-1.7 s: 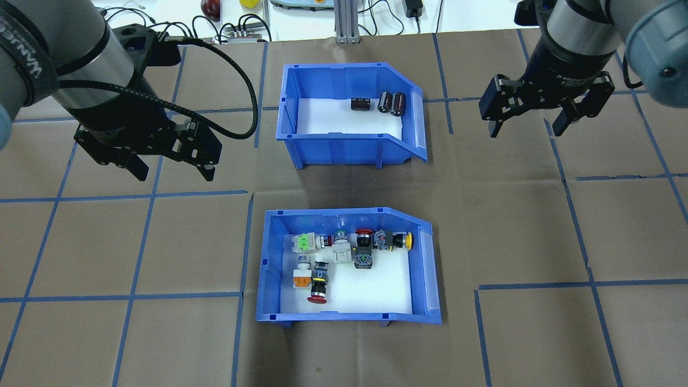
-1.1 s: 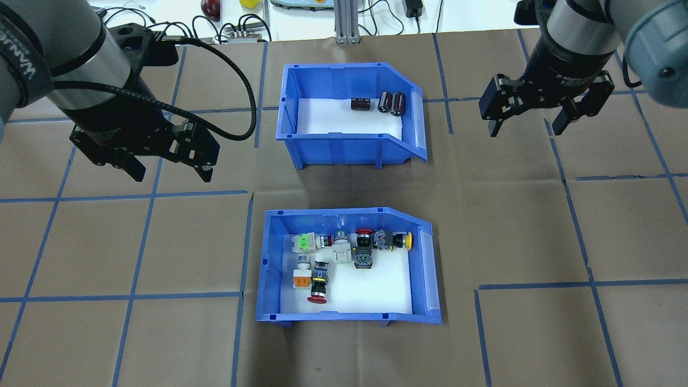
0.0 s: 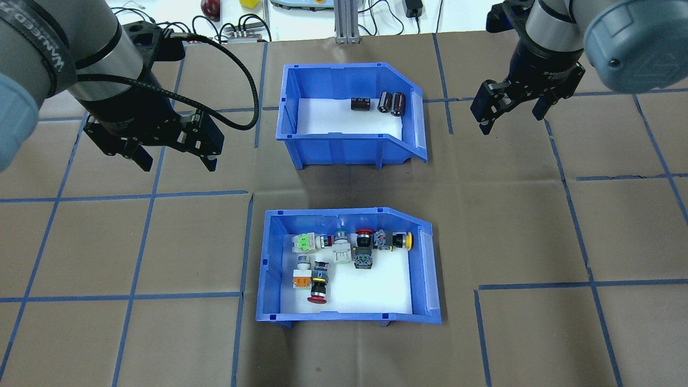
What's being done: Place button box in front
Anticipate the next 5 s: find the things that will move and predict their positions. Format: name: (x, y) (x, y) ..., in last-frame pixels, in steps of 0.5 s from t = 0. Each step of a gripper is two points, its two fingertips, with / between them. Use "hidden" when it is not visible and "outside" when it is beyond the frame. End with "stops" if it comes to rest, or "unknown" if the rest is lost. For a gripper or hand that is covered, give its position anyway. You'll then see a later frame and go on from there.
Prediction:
blue bin with push buttons: (347, 266) (347, 266) (347, 266) (347, 266) (347, 266) (347, 266) (347, 267) (351, 277) (356, 276) (354, 263) (329, 246)
blue bin with black capacitors: (351, 115) (351, 115) (351, 115) (351, 115) (351, 115) (351, 115) (351, 115) (351, 115) (352, 112) (359, 101) (428, 76)
robot's left gripper: (153, 168)/(212, 168) (163, 199)/(221, 180) (208, 296)/(245, 247) (279, 352)/(292, 297) (315, 353)/(322, 300) (315, 344)/(320, 298) (325, 332)/(326, 320) (352, 342)/(352, 342) (353, 331)/(353, 331) (339, 323)/(339, 323) (312, 309)/(312, 309)
robot's right gripper: (485, 131)/(535, 117) (476, 129)/(516, 107) (460, 110)/(482, 76) (396, 106)/(405, 69) (356, 121)/(356, 85) (335, 142)/(334, 109) (333, 153)/(333, 122) (336, 154)/(338, 140) (336, 141)/(337, 139) (350, 119)/(350, 117) (429, 86)/(429, 85)

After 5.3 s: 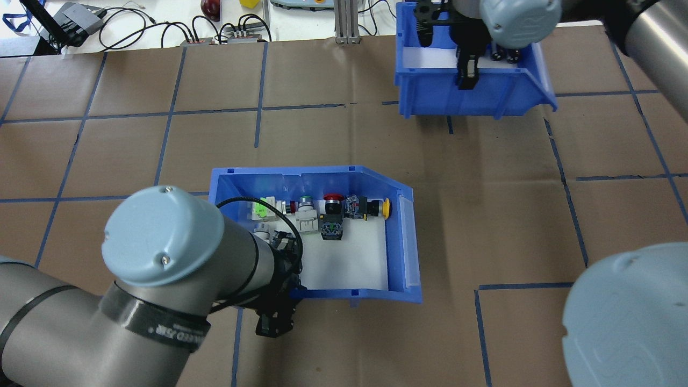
blue bin with push buttons: (314, 234) (287, 184) (304, 106) (331, 109) (340, 131) (339, 138) stops
blue bin with black capacitors: (473, 60) (525, 81) (552, 114) (557, 119) (558, 121) (559, 124) (558, 144) (548, 166) (524, 187) (515, 200) (509, 209)
robot's left gripper: (290, 284)/(290, 284) (274, 213)/(274, 213) (296, 150)/(296, 148) (325, 144)/(328, 132) (324, 155)/(332, 124) (307, 140)/(318, 106) (258, 119)/(289, 83) (189, 72)/(246, 55) (150, 57)/(213, 55) (123, 60)/(181, 64) (112, 98)/(171, 102)
robot's right gripper: (480, 88)/(480, 86) (535, 117)/(534, 114) (556, 144)/(555, 141) (565, 149)/(564, 146) (566, 149)/(565, 147) (565, 151)/(564, 148) (561, 177)/(560, 174) (546, 209)/(545, 205) (510, 234)/(510, 230) (510, 244)/(509, 241) (497, 260)/(497, 256)

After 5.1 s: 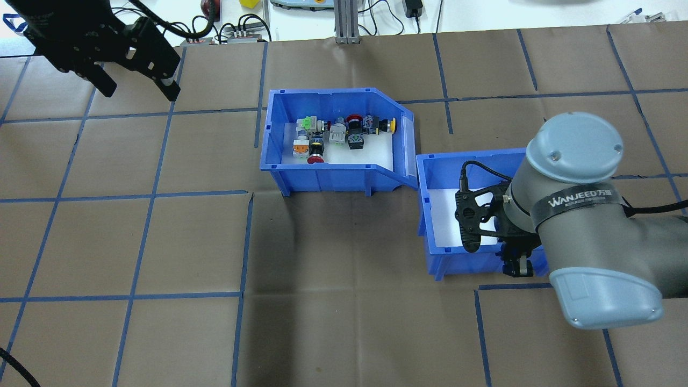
blue bin with black capacitors: (506, 212) (469, 232) (442, 244) (413, 251) (391, 262) stops
robot's left gripper: (107, 104)/(166, 109) (90, 106)/(151, 113) (88, 103)/(149, 109) (88, 103)/(149, 109) (88, 103)/(149, 110) (87, 106)/(149, 113) stops
robot's right gripper: (490, 265)/(490, 261) (463, 280)/(463, 276) (424, 297)/(424, 293) (386, 307)/(386, 303) (378, 336)/(377, 291) (380, 338)/(379, 285) (399, 316)/(401, 261) (455, 245)/(472, 193) (504, 185)/(546, 149) (503, 138)/(562, 126) (492, 132)/(553, 135)

